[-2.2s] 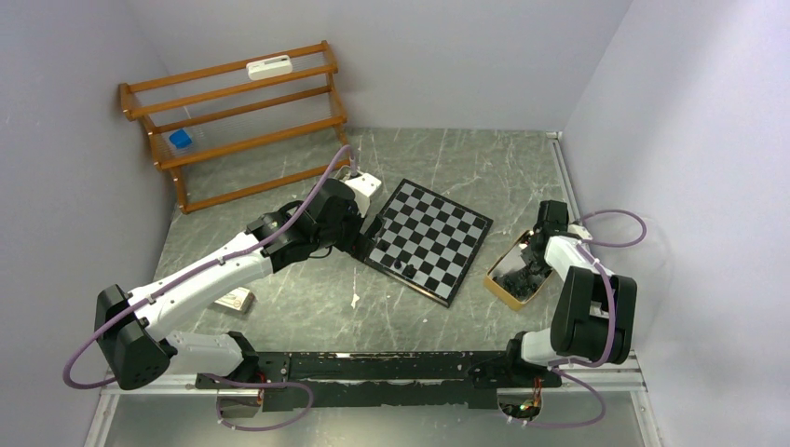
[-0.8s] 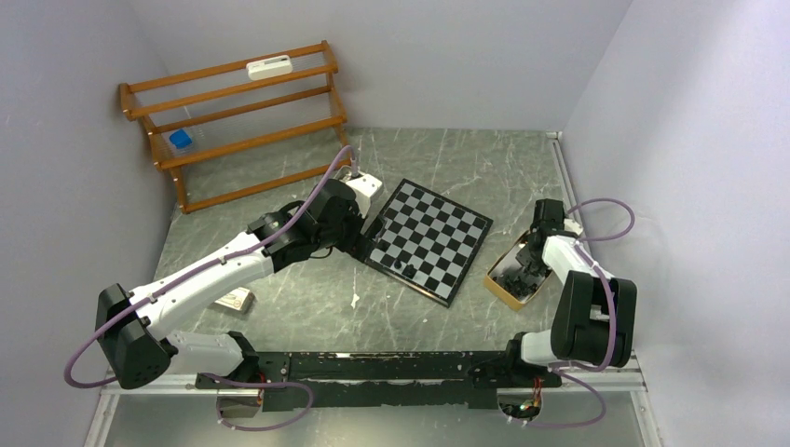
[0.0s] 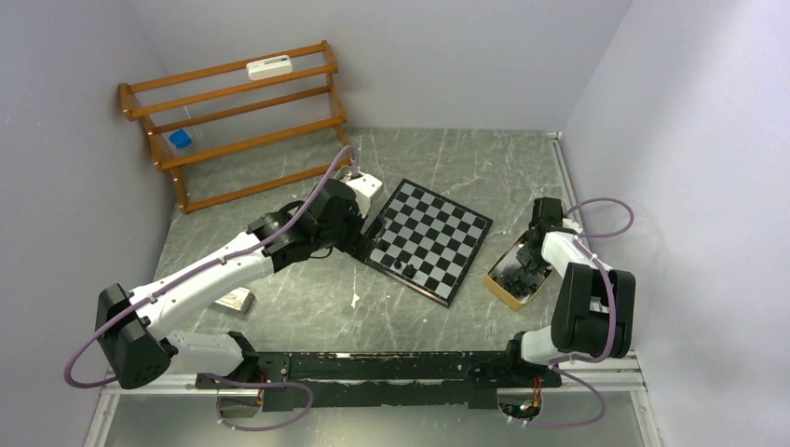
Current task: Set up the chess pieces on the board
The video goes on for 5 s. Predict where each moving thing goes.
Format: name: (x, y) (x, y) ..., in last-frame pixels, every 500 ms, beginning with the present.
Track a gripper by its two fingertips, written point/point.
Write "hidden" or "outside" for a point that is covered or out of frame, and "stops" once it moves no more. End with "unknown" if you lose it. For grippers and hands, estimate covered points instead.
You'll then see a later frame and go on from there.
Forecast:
black chess pawn: hidden (531, 261) hidden (405, 241) (384, 243) (384, 241) (384, 240) (385, 224) hidden hidden hidden
robot's left gripper: (346, 223)/(376, 245) (346, 226)/(377, 246) (335, 212)/(362, 218) (360, 209)/(377, 215) (371, 224)/(381, 227) (382, 236)/(390, 238) (388, 239)/(389, 239) (389, 223)/(390, 223) (404, 212)/(405, 213) (402, 233)/(403, 233) (399, 237)/(400, 238)
robot's right gripper: (526, 266)/(530, 269) (522, 245)/(525, 248) (455, 218)/(459, 218) (401, 240)/(404, 237) (385, 245)/(388, 241) (382, 247)/(385, 244) (383, 247)/(386, 244) (392, 264)/(420, 243) (449, 220)/(481, 225) (462, 219)/(492, 228) (462, 221)/(493, 231)

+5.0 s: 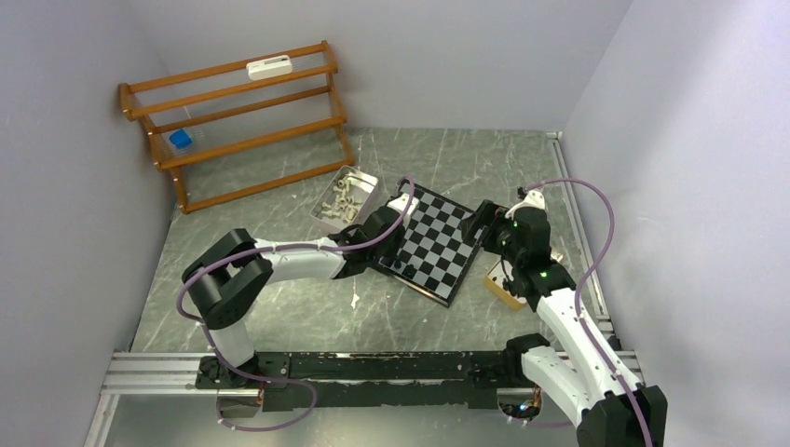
robot's left gripper: (399, 238)/(400, 238) (397, 243)/(398, 244) (397, 244)/(399, 245) (399, 244)/(402, 245) (398, 246)/(402, 248) (397, 245)/(400, 248) (394, 246)/(399, 249) (390, 245)/(401, 252) (393, 225)/(406, 232) (400, 227)/(412, 235) (388, 246)/(406, 261)
robot's right gripper: (462, 221)/(493, 231) (464, 221)/(494, 230) (464, 221)/(495, 231) (465, 222)/(496, 231) (465, 222)/(496, 231) (465, 222)/(496, 231) (465, 222)/(496, 231) (465, 223)/(496, 232) (465, 228)/(494, 239) (463, 234)/(492, 246) (486, 238)/(516, 257)

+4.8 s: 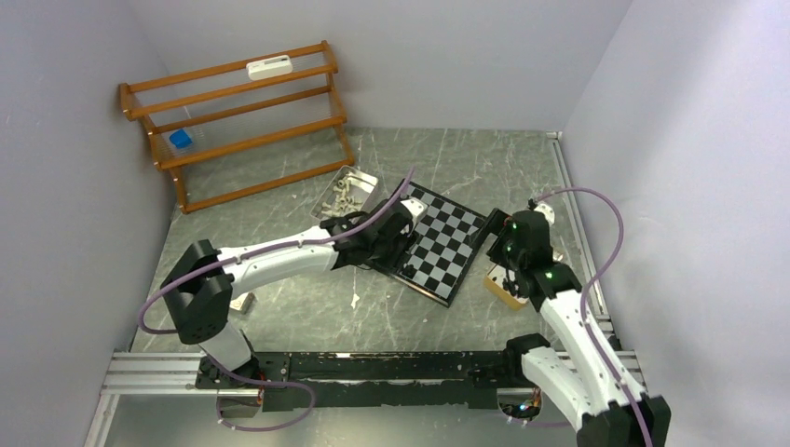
black chess piece: hidden (521, 284) (521, 284) (521, 284) (521, 284) (525, 267) hidden (425, 231) (404, 238) (394, 242) (393, 242)
robot's left gripper: (390, 251)/(405, 263) (372, 231)/(400, 256) (359, 234)/(388, 259) (357, 234)/(387, 258) (354, 231)/(384, 255) (353, 232)/(383, 255) (344, 223)/(376, 236) (350, 207)/(375, 215) (378, 221)/(387, 229) (390, 232)/(397, 237) (394, 236)/(400, 242)
robot's right gripper: (474, 235)/(504, 252) (520, 241)/(540, 261) (520, 262)/(528, 274) (517, 270)/(524, 283) (518, 268)/(522, 276) (526, 263)/(528, 267) (530, 229)/(532, 231) (436, 218)/(439, 217) (406, 238)/(408, 236) (394, 244)/(396, 241) (393, 244)/(394, 242)

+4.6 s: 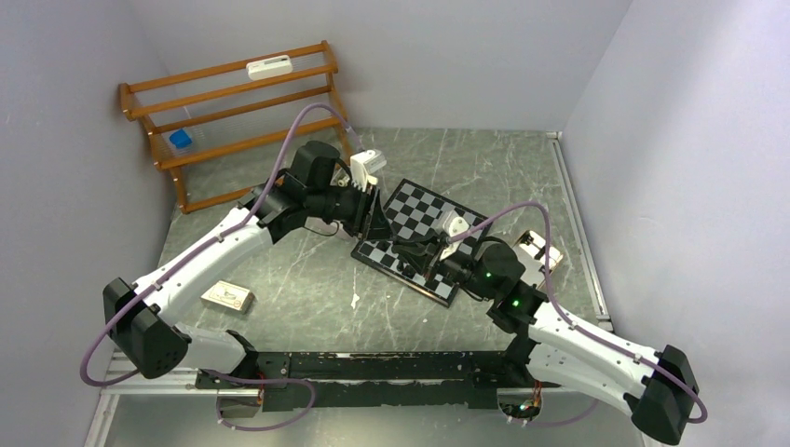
robot's left gripper: (390, 232)/(397, 238) (395, 237)/(400, 242) (397, 239)/(397, 240) (392, 236)/(392, 236) (384, 242)/(385, 242) (387, 252)/(387, 253) (390, 253)/(390, 253) (392, 250)/(393, 251) (390, 251)/(390, 252) (388, 250)/(393, 253) (389, 240)/(405, 247)
robot's right gripper: (394, 244)/(396, 241) (392, 245)/(394, 242) (391, 246)/(393, 243) (387, 266)/(404, 243) (419, 244)/(450, 229) (440, 233)/(474, 227) (447, 233)/(482, 227) (453, 232)/(488, 227) (455, 231)/(490, 226) (456, 231)/(492, 226) (451, 235)/(486, 233)

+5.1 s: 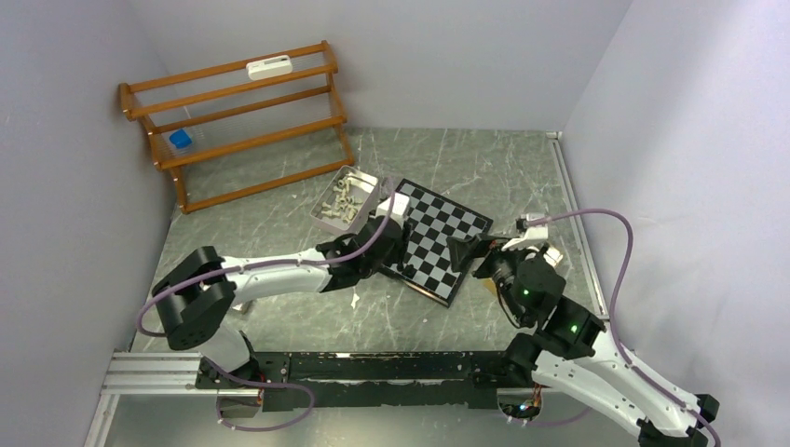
small black chess piece: hidden hidden (516, 280) (516, 280) (516, 280) hidden hidden hidden hidden (442, 222) (436, 215)
robot's left gripper: (390, 235)/(408, 242) (367, 208)/(400, 220) (351, 219)/(382, 242) (348, 229)/(376, 254) (348, 230)/(376, 257) (344, 227)/(373, 253) (340, 225)/(370, 250) (337, 225)/(366, 244) (362, 234)/(386, 246) (395, 220)/(415, 226) (418, 235)/(433, 241)
robot's right gripper: (449, 236)/(484, 235) (456, 229)/(493, 239) (520, 228)/(535, 238) (536, 249)/(544, 256) (541, 249)/(549, 256) (538, 250)/(544, 256) (540, 247)/(544, 251) (540, 250)/(543, 254) (532, 225)/(534, 229) (458, 213)/(459, 216) (435, 212)/(435, 215)

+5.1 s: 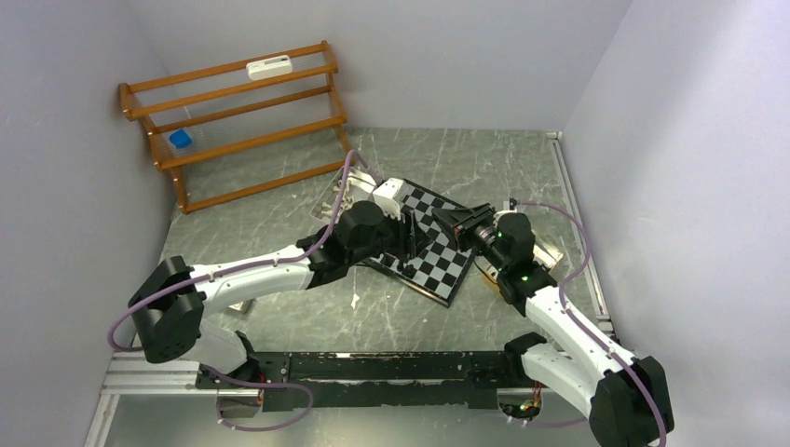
small black chess piece: (434, 214) (431, 215) (432, 214) (429, 217) (429, 230) (435, 240) (448, 244) stops
robot's left gripper: (418, 234)/(433, 240) (428, 222)/(442, 228) (430, 219)/(439, 222) (433, 222)/(434, 222) (425, 230)/(426, 231) (402, 238)/(403, 239) (375, 233)/(398, 241) (342, 230)/(374, 247) (332, 235)/(363, 253) (327, 231)/(359, 249) (323, 229)/(356, 247)
robot's right gripper: (435, 211)/(435, 214) (433, 213)/(433, 216) (434, 212)/(434, 215) (432, 215)/(433, 218) (429, 228)/(430, 234) (436, 237)/(440, 245) (447, 229)/(454, 233) (459, 240)/(464, 242) (452, 239)/(457, 242) (448, 243)/(454, 246) (450, 244)/(451, 245)

